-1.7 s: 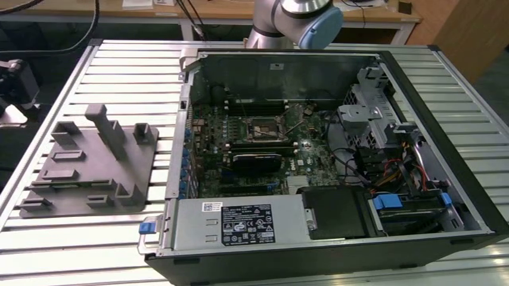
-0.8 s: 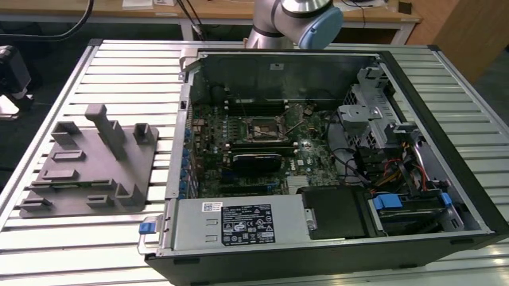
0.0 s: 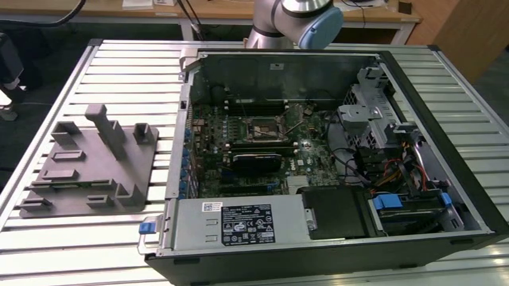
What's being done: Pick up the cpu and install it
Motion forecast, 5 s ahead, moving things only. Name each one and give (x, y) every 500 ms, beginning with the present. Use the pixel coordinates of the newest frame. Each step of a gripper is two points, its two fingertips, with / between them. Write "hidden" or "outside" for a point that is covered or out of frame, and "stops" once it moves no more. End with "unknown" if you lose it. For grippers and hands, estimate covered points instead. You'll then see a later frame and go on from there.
square silver CPU: (0, 99) (0, 97) (0, 95) (0, 93) (0, 91) (0, 90) (4, 89) (10, 89) (19, 89) (30, 89) (41, 88)
gripper: (24, 103)/outside (20, 98)/outside (18, 95)/outside (18, 95)/outside (18, 95)/outside (24, 95)/outside (31, 95)/outside (39, 94)/(8, 95) (48, 94)/(17, 95) (57, 94)/(27, 95) (67, 94)/(37, 94)

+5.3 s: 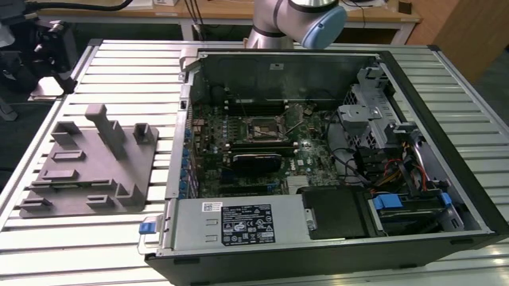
square silver CPU: (47, 88) (59, 88) (71, 88) (83, 88) (96, 87) (108, 87) (122, 87) (136, 87) (152, 87) (167, 87) (182, 87)
gripper: (73, 94)/(43, 94) (83, 94)/(53, 94) (95, 94)/(64, 94) (107, 93)/(77, 94) (119, 93)/(89, 93) (131, 93)/(101, 93) (143, 93)/(114, 93) (157, 93)/(128, 93) (172, 92)/(143, 93) (186, 92)/(157, 92) (200, 92)/(171, 92)

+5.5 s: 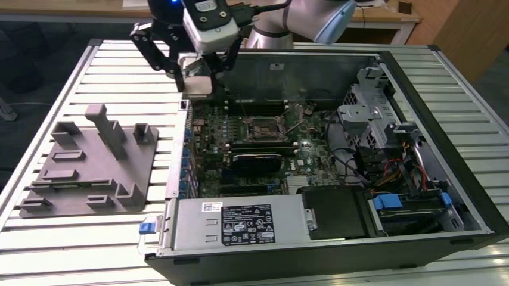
square silver CPU: (197, 87) (212, 87) (227, 87) (242, 87) (256, 87) (269, 87) (277, 87) stops
gripper: (214, 92)/(186, 92) (228, 91)/(200, 92) (242, 91)/(214, 91) (256, 91)/(228, 91) (269, 91)/(242, 91) (282, 90)/(254, 91) (291, 90)/(264, 91) stops

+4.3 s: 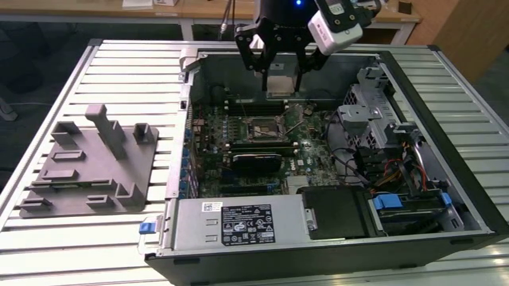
square silver CPU: (280, 87) (280, 86) (280, 86) (279, 87) (278, 89) (277, 91) (277, 93) (276, 96) (275, 98) stops
gripper: (293, 90)/(266, 90) (293, 89)/(266, 90) (292, 90)/(266, 90) (291, 91)/(265, 91) (290, 93)/(265, 93) (290, 95)/(264, 95) (289, 97)/(264, 97) (288, 99)/(263, 99) (287, 101)/(263, 102) (286, 104)/(263, 104) (285, 105)/(262, 106)

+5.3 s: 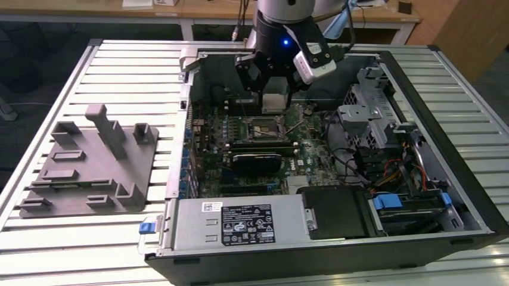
square silver CPU: (274, 102) (273, 104) (272, 106) (272, 108) (271, 109) (271, 110) (271, 111) stops
gripper: (285, 106)/(262, 107) (284, 108)/(262, 108) (284, 110)/(261, 110) (283, 111)/(261, 111) (282, 112)/(261, 112) (282, 113)/(260, 114) stops

